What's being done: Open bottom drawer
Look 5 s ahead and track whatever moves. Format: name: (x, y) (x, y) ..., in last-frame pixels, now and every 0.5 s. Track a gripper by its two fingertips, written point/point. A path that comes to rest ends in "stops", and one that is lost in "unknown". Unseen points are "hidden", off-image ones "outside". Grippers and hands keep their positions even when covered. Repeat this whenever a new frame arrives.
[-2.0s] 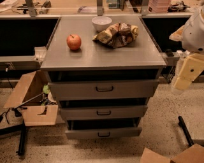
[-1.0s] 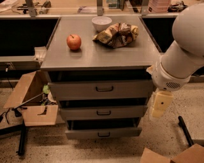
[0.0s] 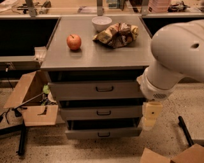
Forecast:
robot gripper with yellow fingers: (147, 129)/(137, 80) (143, 138)/(131, 89) (142, 142)/(130, 93) (133, 157)/(121, 111) (129, 160)/(117, 117) (127, 161)/(115, 120) (125, 162)/(113, 126) (124, 162)/(113, 129) (121, 162)/(112, 132) (121, 161)/(113, 131) (121, 157)/(115, 130)

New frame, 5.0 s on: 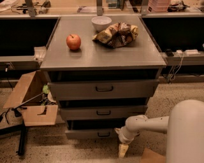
gray drawer with black handle: (104, 129) (104, 129) (104, 129) (104, 129) (104, 130) (104, 133) (104, 138) stops
robot gripper with yellow fingers: (121, 157)/(115, 130) (119, 155)/(116, 128) (117, 151)/(115, 127) (116, 150)/(116, 127) (116, 148)/(116, 129) (115, 147)/(116, 134) (116, 150)/(116, 143) (116, 150)/(116, 143) (116, 152)/(116, 141) (117, 155)/(116, 137) (118, 159)/(117, 134)

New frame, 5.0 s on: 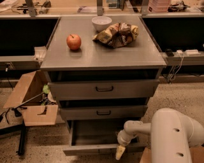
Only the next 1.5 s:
gray drawer with black handle: (104, 138) (104, 138) (104, 141) (104, 144)
robot gripper with yellow fingers: (118, 159)/(117, 134) (120, 162)/(119, 140) (121, 162)/(119, 149) (121, 162)/(120, 155)

